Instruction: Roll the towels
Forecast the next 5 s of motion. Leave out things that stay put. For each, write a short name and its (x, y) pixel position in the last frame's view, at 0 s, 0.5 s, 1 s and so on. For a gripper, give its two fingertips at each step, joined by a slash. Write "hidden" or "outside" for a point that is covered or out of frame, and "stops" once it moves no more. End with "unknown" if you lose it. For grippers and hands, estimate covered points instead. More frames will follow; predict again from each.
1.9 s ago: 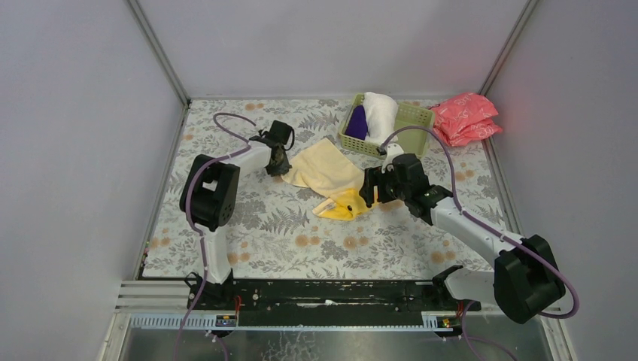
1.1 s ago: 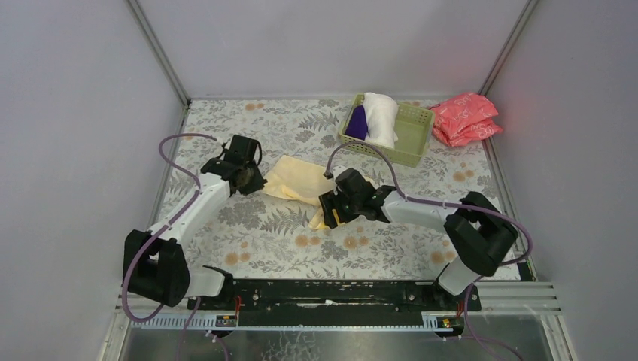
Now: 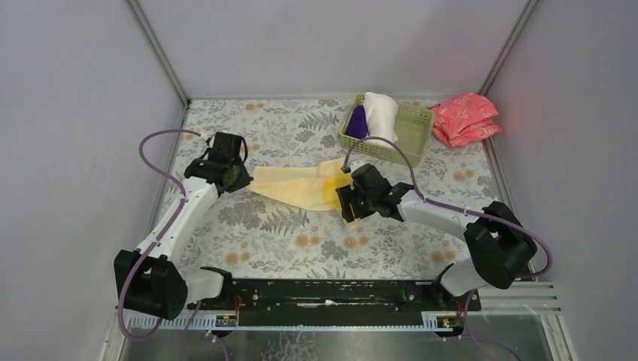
yellow and cream towel: (312, 189) (311, 189) (309, 165) (303, 184) (311, 202) (316, 195) (318, 195) (317, 199) stops
robot's left gripper: (243, 183)/(244, 182) (239, 182)/(240, 182) (227, 133)/(228, 132) (209, 145)/(210, 145) (238, 170)/(238, 169) (250, 157)/(251, 157) (249, 163)/(250, 162) (244, 188)/(245, 187) (242, 202)/(243, 201) (242, 207)/(243, 205) (233, 205)/(243, 195)
robot's right gripper: (343, 215)/(359, 208) (355, 218)/(358, 217) (379, 165)/(379, 165) (392, 176)/(392, 176) (379, 189)/(379, 189) (378, 167)/(378, 167) (382, 174)/(382, 174) (378, 202)/(378, 202) (375, 220)/(375, 220) (373, 228)/(379, 225) (368, 207)/(381, 202)

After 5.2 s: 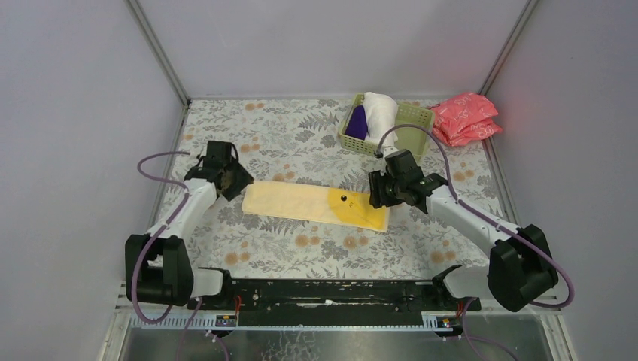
yellow and cream towel: (316, 204) (316, 204) (318, 207) (319, 208) (319, 209) (321, 209) (348, 201) (346, 198) (334, 199) (329, 200) (328, 200)
robot's left gripper: (239, 191)/(250, 181) (256, 197)/(266, 189) (261, 209)/(272, 199) (236, 192)/(257, 177) (216, 184)/(244, 170) (214, 186)/(242, 172) (223, 186)/(251, 174) (233, 192)/(260, 180) (240, 201)/(267, 189) (243, 203)/(269, 191) (245, 204)/(271, 192)
robot's right gripper: (370, 201)/(383, 198) (381, 197)/(391, 199) (390, 181)/(402, 184) (381, 197)/(397, 198) (382, 209)/(394, 209) (391, 209)/(391, 209) (431, 197)/(431, 197) (382, 192)/(382, 192) (329, 194)/(329, 194) (309, 192)/(309, 192) (300, 200)/(303, 200)

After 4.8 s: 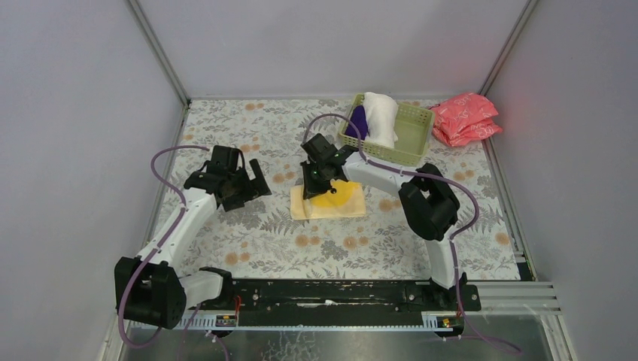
yellow and cream towel: (328, 200) (328, 200) (328, 200) (323, 200) (315, 201) (307, 201) (310, 200) (313, 198) stops
robot's left gripper: (244, 204)/(270, 192) (259, 205)/(282, 193) (303, 197)/(312, 193) (291, 204)/(296, 201) (280, 183)/(294, 180) (268, 177)/(291, 171) (270, 187)/(288, 182) (293, 171)/(315, 172) (271, 184)/(294, 177) (274, 213)/(294, 205) (277, 217)/(289, 212)
robot's right gripper: (305, 197)/(305, 197) (309, 196)/(318, 194) (354, 191)/(361, 191) (352, 210)/(356, 210) (324, 235)/(329, 234) (339, 196)/(346, 194) (339, 210)/(343, 209) (318, 237)/(322, 235) (315, 223)/(322, 215) (309, 230)/(315, 220) (311, 234)/(316, 224)

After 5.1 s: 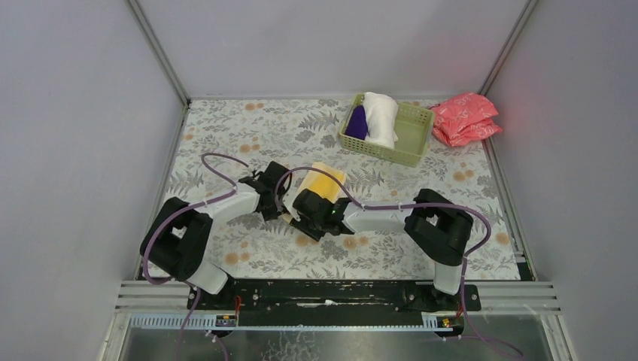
yellow and cream towel: (315, 194) (313, 201) (312, 204) (314, 203) (315, 201) (317, 201) (320, 199) (323, 197) (324, 197) (322, 200) (318, 208)
robot's left gripper: (278, 217)/(288, 213) (269, 218)/(286, 208) (266, 223)/(284, 211) (271, 228)/(285, 217) (278, 228)/(288, 220) (283, 224)/(293, 216) (290, 218)/(300, 209) (292, 216)/(302, 208) (293, 215)/(303, 207) (291, 217)/(303, 206) (285, 227)/(298, 213)
robot's right gripper: (310, 233)/(314, 225) (306, 233)/(306, 233) (305, 236)/(305, 236) (310, 231)/(310, 231) (310, 231)/(310, 231) (310, 231)/(311, 231) (310, 218)/(317, 214) (308, 230)/(315, 221) (314, 225)/(321, 216) (310, 227)/(310, 227) (310, 230)/(310, 230)

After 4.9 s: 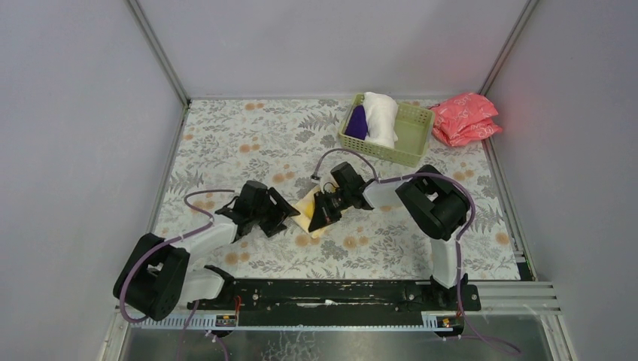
robot's left gripper: (286, 226)/(299, 212) (288, 222)/(298, 210) (297, 216)/(299, 214) (291, 219)/(293, 217) (291, 220)/(293, 218) (288, 222)/(292, 218) (276, 223)/(292, 207) (283, 230)/(299, 215) (299, 219)/(307, 211) (304, 217)/(312, 210) (305, 217)/(314, 209)
robot's right gripper: (310, 230)/(310, 230) (310, 230)/(310, 230) (312, 229)/(314, 229) (306, 231)/(314, 222) (304, 241)/(311, 230) (310, 231)/(311, 230) (309, 235)/(309, 235) (315, 227)/(315, 227) (316, 226)/(319, 228) (317, 218)/(327, 213) (316, 234)/(324, 223)

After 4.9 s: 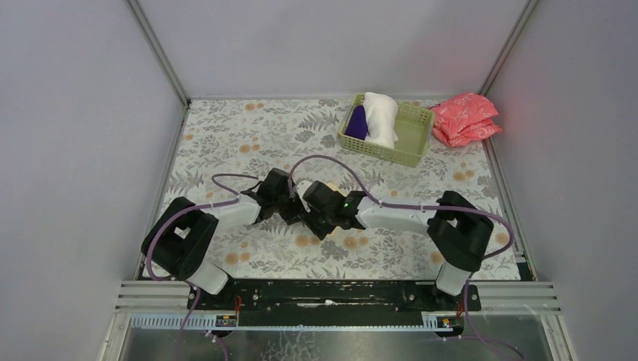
yellow and cream towel: (323, 212) (320, 214) (317, 216) (315, 217) (319, 217) (319, 216) (318, 218) (315, 220) (312, 222) (315, 223) (318, 224)
robot's left gripper: (305, 217)/(314, 209) (302, 218)/(313, 208) (279, 232)/(296, 216) (284, 236)/(301, 219) (298, 225)/(309, 213) (303, 220)/(314, 209) (304, 220)/(315, 209) (295, 223)/(309, 208) (282, 232)/(298, 214) (293, 227)/(309, 211) (304, 219)/(314, 209)
robot's right gripper: (314, 232)/(323, 222) (321, 228)/(324, 223) (308, 235)/(308, 235) (314, 229)/(314, 229) (317, 224)/(321, 225) (311, 228)/(320, 218) (316, 234)/(323, 221) (319, 224)/(321, 220) (312, 234)/(313, 232) (319, 231)/(320, 231) (322, 224)/(331, 218)

